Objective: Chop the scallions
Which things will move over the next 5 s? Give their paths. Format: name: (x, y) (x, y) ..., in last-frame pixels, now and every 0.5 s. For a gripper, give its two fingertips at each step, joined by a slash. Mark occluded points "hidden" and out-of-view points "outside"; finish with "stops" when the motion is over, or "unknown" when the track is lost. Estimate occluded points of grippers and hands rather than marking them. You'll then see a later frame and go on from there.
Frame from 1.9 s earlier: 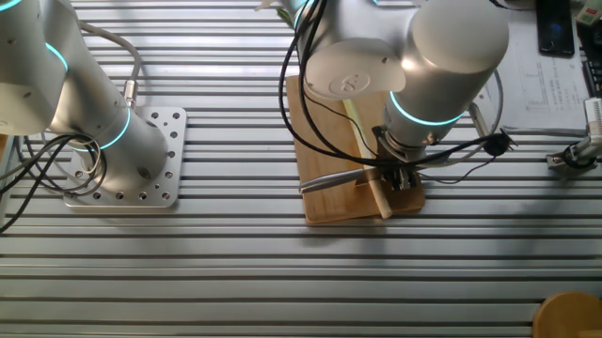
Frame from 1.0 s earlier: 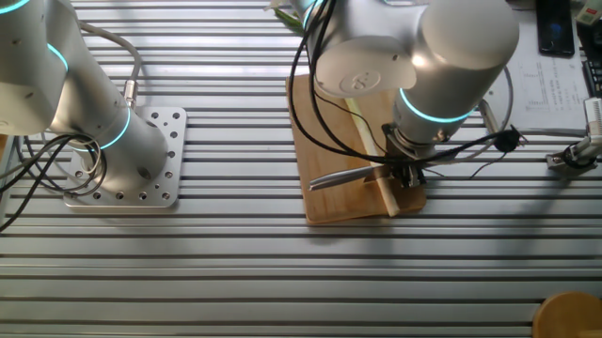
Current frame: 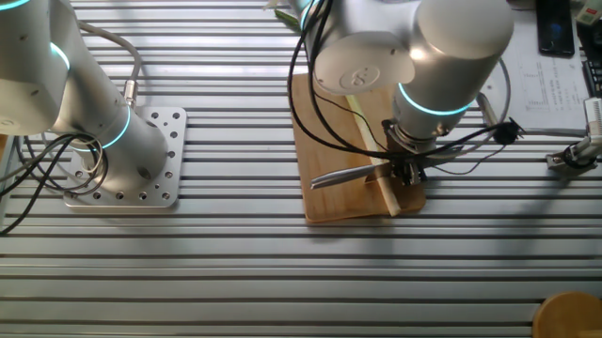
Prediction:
steel cleaver: (393, 170) (393, 168) (392, 169) (397, 168) (403, 167) (407, 166) (414, 164) (422, 161) (426, 160) (424, 161) (415, 163)
scallion: (356, 112) (357, 111) (357, 111) (360, 111) (363, 110) (365, 110) (369, 110) stops
gripper: (396, 171)/(396, 172) (395, 171)/(395, 171) (394, 171)/(394, 172) (399, 171)/(399, 171) (406, 169)/(406, 170) (409, 168)/(409, 169) (415, 167)/(415, 167) (424, 164)/(424, 164) (426, 161)/(427, 162) (423, 162)/(423, 162) (415, 164)/(415, 164)

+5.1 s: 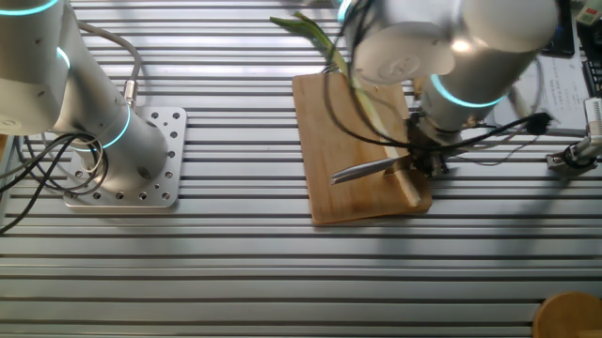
steel cleaver: (413, 163) (410, 163) (405, 165) (399, 167) (392, 169) (386, 172) (390, 171) (408, 169) stops
gripper: (415, 164)/(415, 164) (411, 165)/(411, 165) (406, 166)/(406, 167) (403, 167)/(403, 168) (396, 171)/(396, 172) (386, 174)/(387, 174) (391, 174)/(391, 174) (409, 171)/(409, 172) stops

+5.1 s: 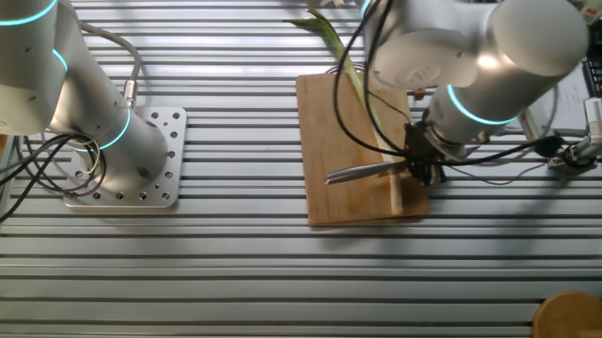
steel cleaver: (409, 167) (399, 171) (394, 170) (386, 170) (388, 171) (398, 171) (406, 168) (407, 164) (404, 153) (401, 142) (399, 137)
gripper: (408, 169)/(409, 169) (398, 172)/(398, 173) (394, 172)/(394, 172) (386, 172)/(386, 172) (385, 172)/(385, 173) (396, 171)/(396, 171) (402, 168)/(403, 169) (406, 167)/(406, 167) (408, 160)/(408, 160) (405, 149)/(405, 150) (403, 144)/(403, 144)

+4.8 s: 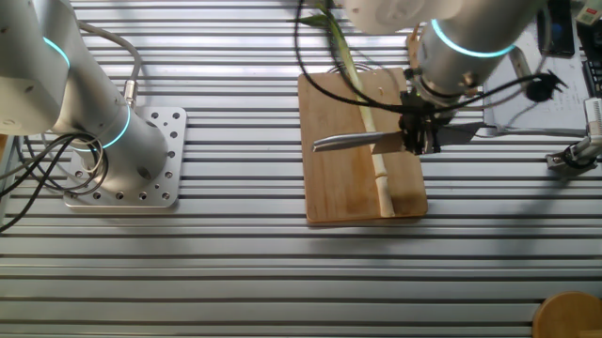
steel cleaver: (400, 140) (397, 132) (395, 129) (389, 127) stops
gripper: (404, 145)/(404, 146) (402, 137)/(402, 138) (400, 135)/(400, 135) (393, 135)/(393, 135) stops

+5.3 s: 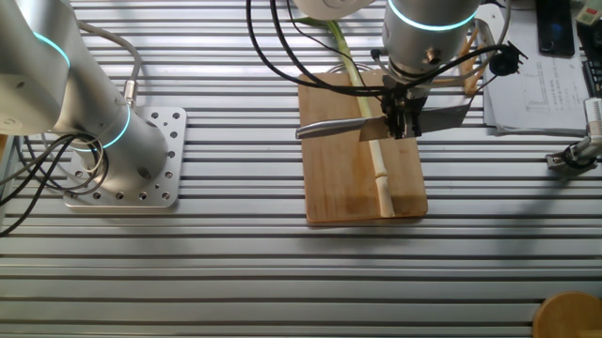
steel cleaver: (386, 125) (395, 109) (416, 76) (435, 49) (441, 44) (421, 64) (388, 93) (372, 98) (357, 105) (350, 120) (351, 126)
gripper: (393, 132)/(393, 133) (399, 121)/(400, 121) (422, 84)/(422, 85) (443, 55)/(443, 56) (445, 55)/(445, 55) (438, 71)/(438, 71) (395, 100)/(395, 101) (373, 102)/(373, 102) (362, 113)/(363, 113) (355, 130)/(355, 131) (354, 134)/(354, 134)

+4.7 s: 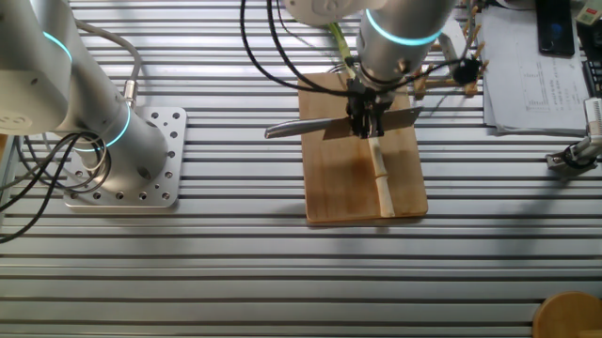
steel cleaver: (347, 125) (354, 127) (366, 129) (372, 134) (373, 139) (374, 135) (376, 128) (376, 127) (377, 129) stops
gripper: (353, 132)/(353, 133) (358, 134)/(358, 134) (376, 135)/(377, 135) (377, 141)/(377, 141) (378, 143)/(378, 143) (380, 137)/(381, 137) (380, 131)/(380, 132) (375, 134)/(376, 134) (377, 135)/(378, 136) stops

